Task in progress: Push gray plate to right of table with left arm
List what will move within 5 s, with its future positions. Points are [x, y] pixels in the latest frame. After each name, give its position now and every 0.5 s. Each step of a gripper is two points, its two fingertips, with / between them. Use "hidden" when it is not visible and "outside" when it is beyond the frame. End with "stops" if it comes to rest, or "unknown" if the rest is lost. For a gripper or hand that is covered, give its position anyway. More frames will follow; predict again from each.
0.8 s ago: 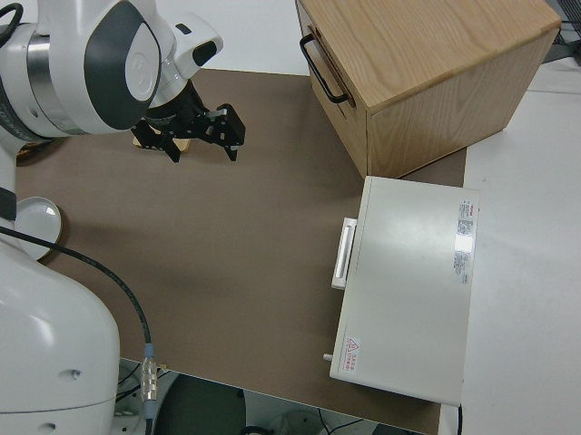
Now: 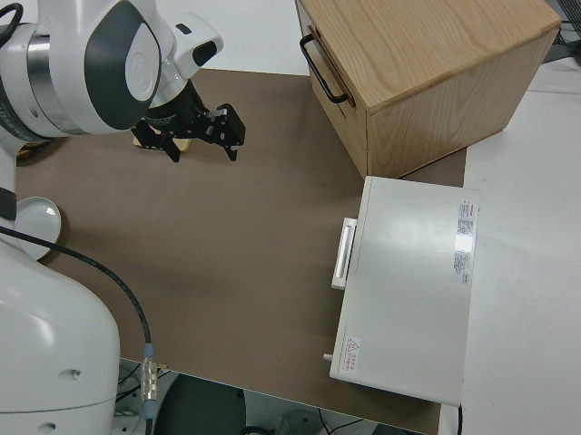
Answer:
gray plate: [30, 229] [30, 229] [30, 229] [30, 229] [30, 229] [29, 228] [27, 226] [62, 224] [104, 223] [143, 221] [156, 224]
left gripper: outside outside outside outside outside outside outside outside outside [116, 232]/[111, 233] [133, 235]/[121, 239]

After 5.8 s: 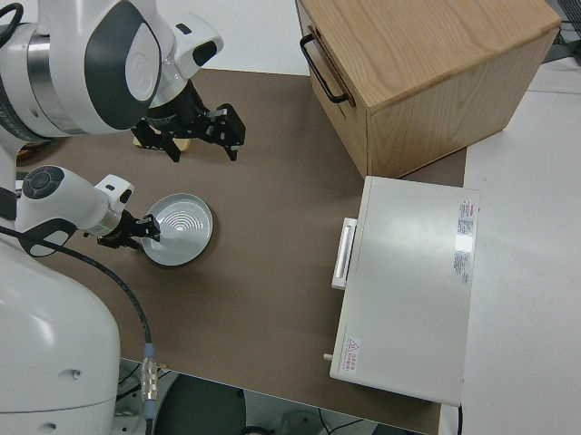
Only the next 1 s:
left gripper: [159, 240]/[139, 248] [127, 210]/[90, 217] outside

